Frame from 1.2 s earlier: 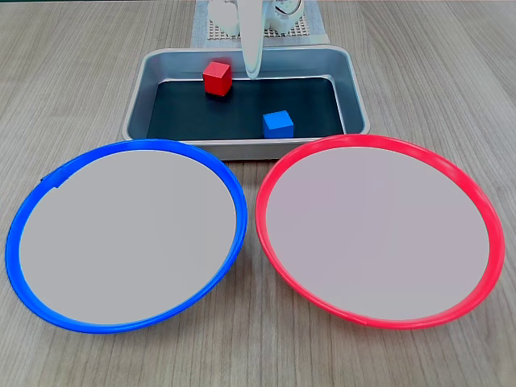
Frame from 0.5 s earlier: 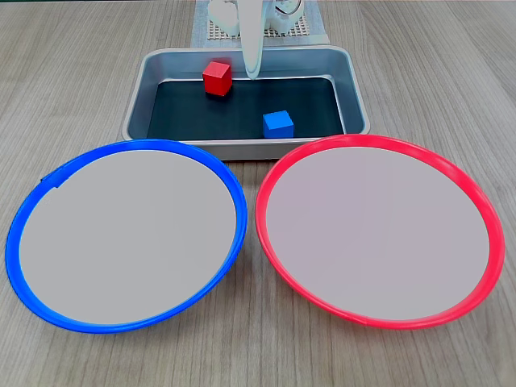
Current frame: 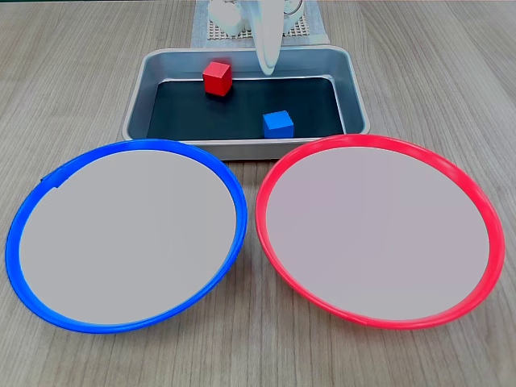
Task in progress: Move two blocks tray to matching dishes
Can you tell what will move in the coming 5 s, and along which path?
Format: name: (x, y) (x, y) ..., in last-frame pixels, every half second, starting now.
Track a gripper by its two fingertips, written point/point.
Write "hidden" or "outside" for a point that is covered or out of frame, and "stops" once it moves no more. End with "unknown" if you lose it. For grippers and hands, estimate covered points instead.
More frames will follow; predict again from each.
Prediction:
blue block: (278, 126) (278, 126) (278, 126) (263, 79) (188, 151) (118, 247) stops
red block: (217, 79) (217, 79) (217, 79) (217, 79) (217, 79) (217, 79) (217, 79) (217, 78) (218, 75) (218, 72) (263, 119)
white robot gripper: (268, 74)/(271, 67) (257, 94)/(296, 91) (246, 129)/(294, 124) (240, 86)/(282, 80) (181, 119)/(244, 115) (149, 111)/(204, 108) (184, 28)/(208, 33) (186, 53)/(222, 65) (194, 59)/(226, 71) (202, 65)/(229, 76) (216, 56)/(235, 63)

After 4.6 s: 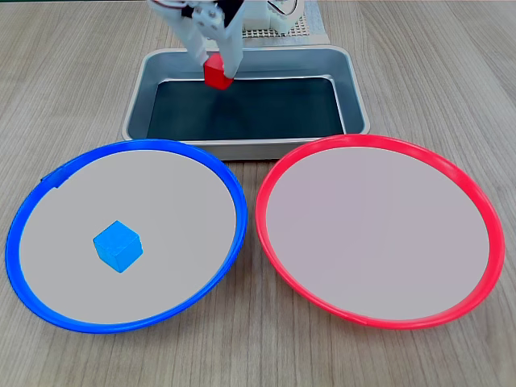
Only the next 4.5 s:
red block: (218, 72) (274, 131) (330, 191) (385, 250) stops
white robot gripper: (204, 66)/(230, 77) (219, 54)/(236, 59) (234, 41)/(242, 41) (248, 29)/(248, 23) (252, 72)/(252, 67) (261, 77)/(263, 71) (264, 79)/(271, 75) (258, 79)/(266, 76) (247, 79)/(249, 74) (239, 79)/(236, 73)

